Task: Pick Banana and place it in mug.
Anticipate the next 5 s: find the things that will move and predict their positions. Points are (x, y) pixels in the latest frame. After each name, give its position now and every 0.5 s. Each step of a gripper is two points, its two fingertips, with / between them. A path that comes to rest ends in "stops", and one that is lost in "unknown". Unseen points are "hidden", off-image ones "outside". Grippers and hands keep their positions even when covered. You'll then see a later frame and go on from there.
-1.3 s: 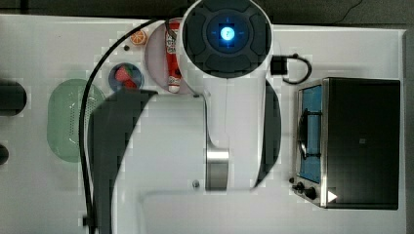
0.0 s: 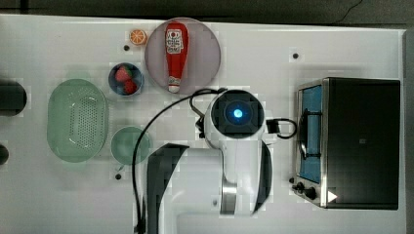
yellow banana: hidden hidden hidden (215, 128) hidden hidden hidden hidden hidden hidden (125, 159)
gripper: (237, 153)/(210, 132) (231, 148)/(205, 134) (226, 146)/(202, 136) (229, 143)/(206, 133) (221, 137)/(207, 132) (218, 140)/(207, 136) (227, 147)/(213, 141) (224, 133)/(206, 125) (168, 138)/(152, 128) (117, 157)/(102, 149) (127, 160)/(112, 149)

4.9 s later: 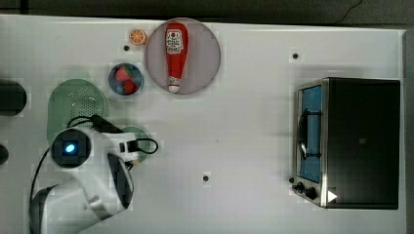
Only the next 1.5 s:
gripper: (122, 160)/(109, 151) (136, 157)/(115, 138) (146, 157)/(124, 136) (181, 138)/(149, 107)

